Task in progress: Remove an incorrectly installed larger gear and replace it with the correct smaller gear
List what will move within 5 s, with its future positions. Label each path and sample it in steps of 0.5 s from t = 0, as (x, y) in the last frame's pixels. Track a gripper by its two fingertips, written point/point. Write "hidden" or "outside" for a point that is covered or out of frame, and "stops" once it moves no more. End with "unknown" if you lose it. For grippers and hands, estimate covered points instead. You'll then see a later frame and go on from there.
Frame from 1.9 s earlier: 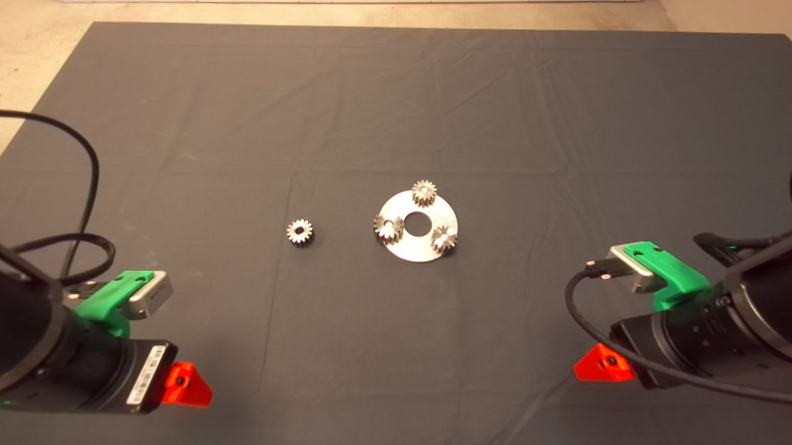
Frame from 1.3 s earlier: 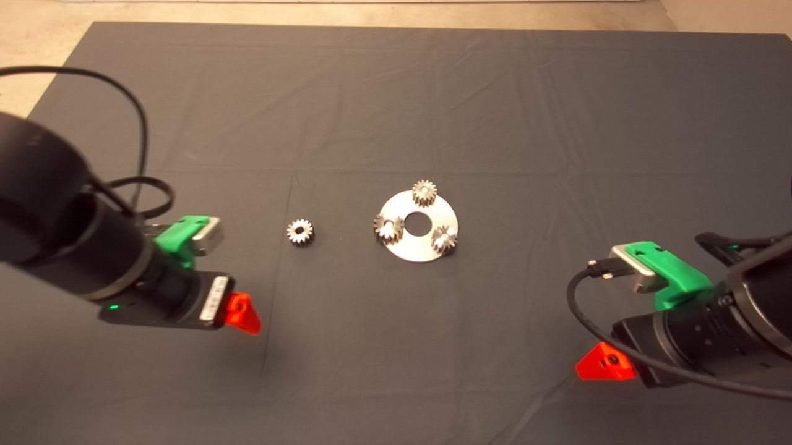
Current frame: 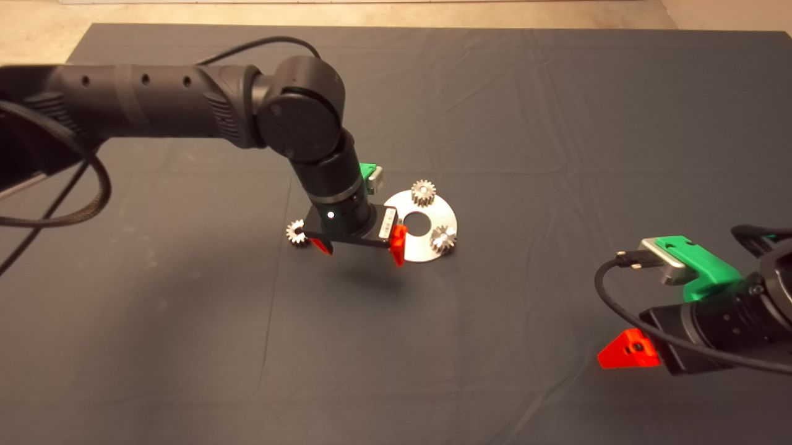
robot's left gripper: (334, 254)/(394, 259) (359, 254)/(416, 260) (367, 249)/(423, 255) (371, 244)/(426, 252) (368, 234)/(422, 240) (366, 228)/(418, 235) (364, 237)/(415, 243) (366, 233)/(417, 240) (372, 231)/(418, 237) (374, 229)/(414, 234) (375, 229)/(411, 234)

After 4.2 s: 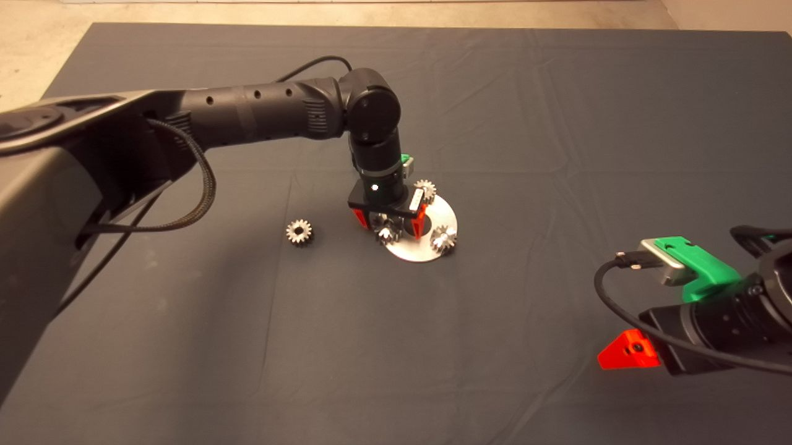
larger metal gear: (389, 229) (389, 229) (389, 229) (389, 229) (389, 229) (389, 229) (381, 211) (373, 192) (352, 217) (334, 236) (332, 250)
robot's left gripper: (373, 229)/(416, 235) (375, 229)/(413, 234) (375, 230)/(409, 235) (378, 230)/(406, 235) (378, 230)/(403, 234) (378, 230)/(402, 234) (372, 216)/(397, 220) (365, 195)/(391, 200) (346, 221)/(373, 225) (322, 235)/(349, 239) (323, 243)/(350, 247)

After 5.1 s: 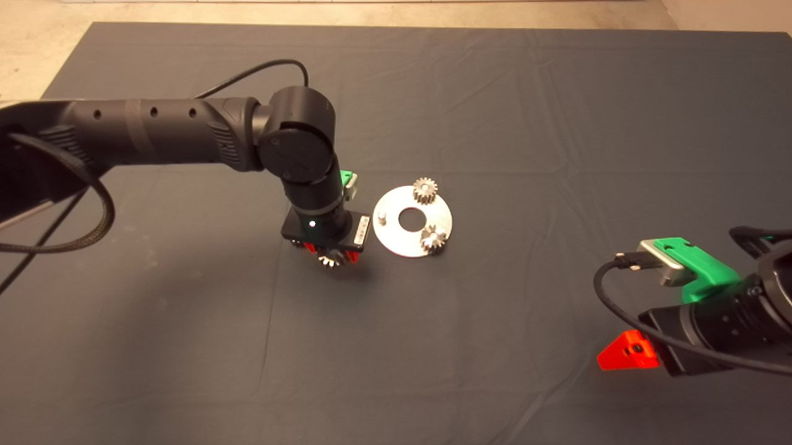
larger metal gear: (332, 253) (332, 270) stops
robot's left gripper: (323, 251)/(350, 255) (324, 268)/(350, 271) (324, 271)/(351, 275) (321, 272)/(351, 276) (319, 272)/(353, 276) (307, 268)/(348, 272) (303, 266)/(346, 269) (302, 251)/(352, 253) (298, 248)/(350, 250) (292, 242)/(343, 243) (285, 241)/(337, 241)

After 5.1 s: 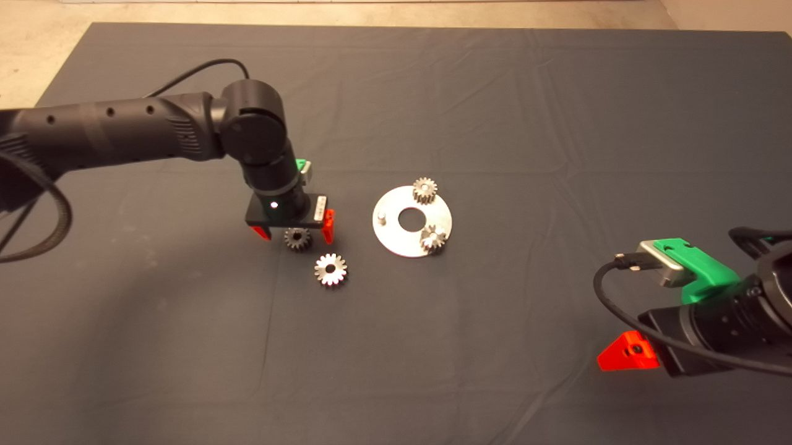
robot's left gripper: (280, 241)/(331, 240) (274, 240)/(326, 239) (274, 239)/(325, 240) (274, 237)/(321, 238) (274, 235)/(320, 236) (277, 237)/(320, 238) (282, 237)/(319, 237) (284, 242)/(318, 242) stops

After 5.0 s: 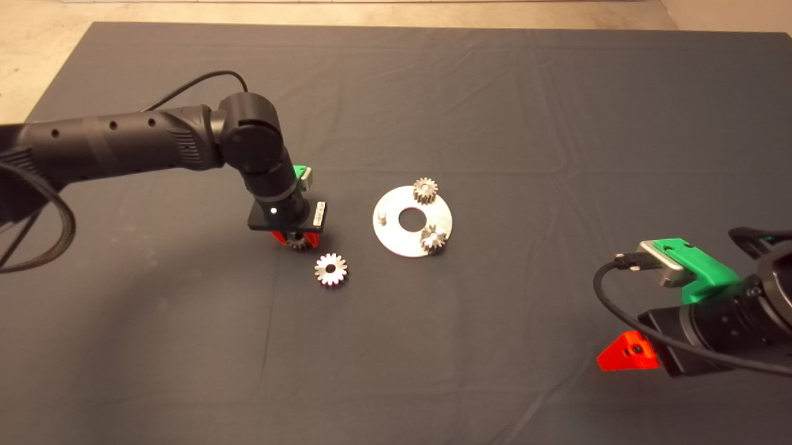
smaller metal gear: (297, 239) (298, 239) (307, 239) (329, 212) (366, 212) (376, 207) (379, 205) (380, 204) (379, 205) stops
robot's left gripper: (292, 243)/(313, 243) (293, 243)/(312, 243) (301, 243)/(319, 243) (318, 211)/(337, 213) (364, 219)/(383, 222) (369, 213)/(388, 216) (373, 205)/(392, 207) (373, 205)/(392, 208) (372, 208)/(391, 211) stops

